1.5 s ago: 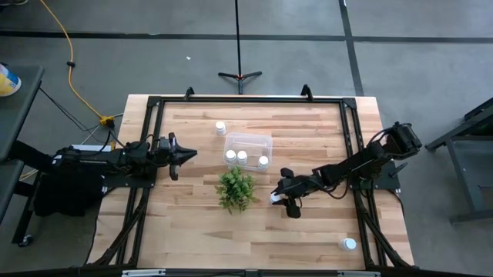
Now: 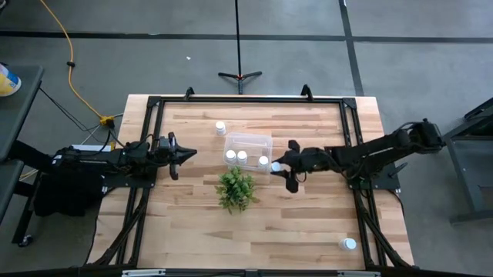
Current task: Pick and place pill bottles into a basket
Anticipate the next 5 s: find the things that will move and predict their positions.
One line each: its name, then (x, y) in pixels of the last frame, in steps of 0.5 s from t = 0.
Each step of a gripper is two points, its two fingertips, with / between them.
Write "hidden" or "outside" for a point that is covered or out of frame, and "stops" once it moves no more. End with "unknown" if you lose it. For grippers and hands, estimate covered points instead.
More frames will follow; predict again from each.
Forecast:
white pill bottle: (276, 167) (272, 153) (267, 139) (256, 137) (255, 143) (254, 147) (254, 151) (253, 154) (253, 157) stops
robot's right gripper: (270, 172)/(271, 164) (266, 160)/(266, 152) (263, 143)/(264, 135) (253, 137)/(254, 129) (252, 148)/(252, 141) (252, 148)/(253, 140) (249, 157)/(250, 149) (250, 158)/(251, 151) (248, 160)/(249, 153) stops

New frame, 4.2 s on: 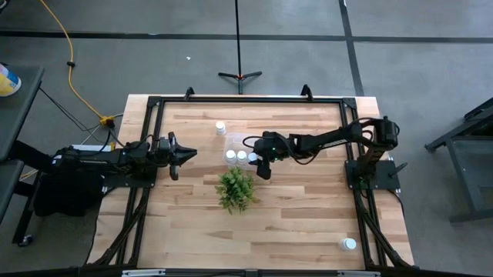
robot's right gripper: (248, 162)/(250, 155) (248, 163)/(249, 156) (247, 164)/(250, 154) (247, 152)/(250, 142) (252, 156)/(254, 144) (269, 176)/(268, 163) (282, 196)/(279, 184) (293, 210)/(290, 198) (305, 218)/(305, 206) (320, 225)/(324, 215) (336, 233)/(344, 224)

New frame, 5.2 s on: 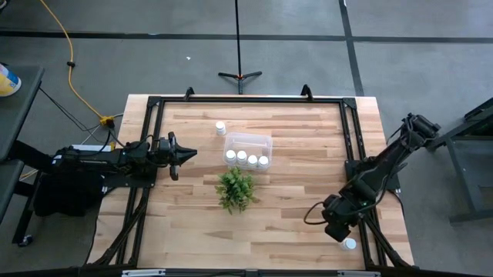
white pill bottle: (347, 244) (347, 244) hidden hidden hidden hidden hidden hidden (314, 217) (294, 197) (283, 172)
robot's right gripper: (343, 237)/(351, 228) (345, 245)/(353, 236) (348, 250)/(356, 240) (346, 252)/(353, 242) (346, 252)/(353, 241) (347, 251)/(353, 240) (352, 249)/(355, 241) (340, 239)/(343, 232) (315, 217)/(318, 211) (295, 203)/(297, 195) (285, 178)/(287, 170)

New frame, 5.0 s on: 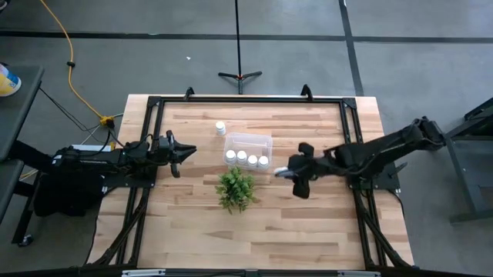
white pill bottle: (283, 172) (272, 152) (264, 127) (263, 101) (266, 91) (268, 82) (257, 81) (246, 81) (237, 96) (236, 111) (242, 120)
robot's right gripper: (285, 178)/(287, 170) (275, 157)/(276, 150) (267, 131)/(269, 124) (266, 103)/(270, 98) (272, 87)/(275, 82) (271, 88)/(274, 84) (264, 81)/(268, 75) (248, 85)/(251, 79) (240, 99)/(243, 93) (237, 114)/(240, 109) (243, 122)/(246, 117)

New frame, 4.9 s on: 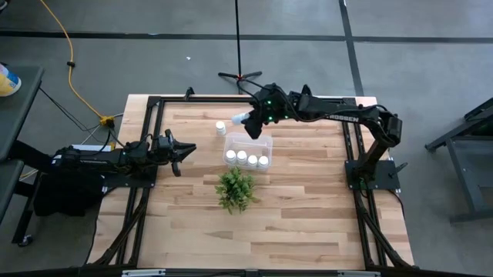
white pill bottle: (240, 119) (246, 127) (252, 136) (257, 142) (260, 143) (261, 144) (254, 143) (242, 134) (231, 124) (235, 130) (246, 142)
robot's right gripper: (242, 121)/(245, 116) (248, 132)/(251, 127) (253, 140)/(256, 135) (257, 142)/(260, 137) (262, 145)/(265, 139) (263, 146)/(266, 140) (257, 147)/(260, 142) (236, 135)/(239, 130) (220, 111)/(223, 106) (234, 139)/(236, 133) (244, 147)/(247, 140)

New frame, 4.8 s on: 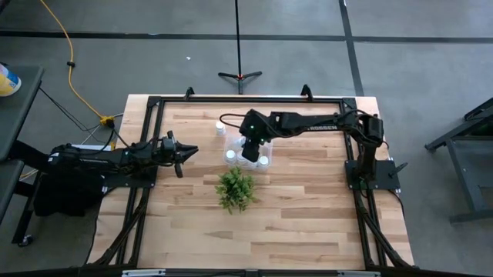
white pill bottle: (244, 142) (250, 144) (255, 146) (258, 147) (259, 148) (260, 148) (260, 148) (258, 149) stops
robot's right gripper: (242, 145)/(244, 139) (250, 149)/(253, 143) (254, 151)/(257, 145) (259, 153)/(261, 146) (264, 152)/(266, 146) (264, 153)/(266, 146) (264, 155)/(266, 145) (259, 149)/(263, 141) (248, 144)/(250, 137) (227, 126)/(228, 124) (262, 138)/(262, 138)

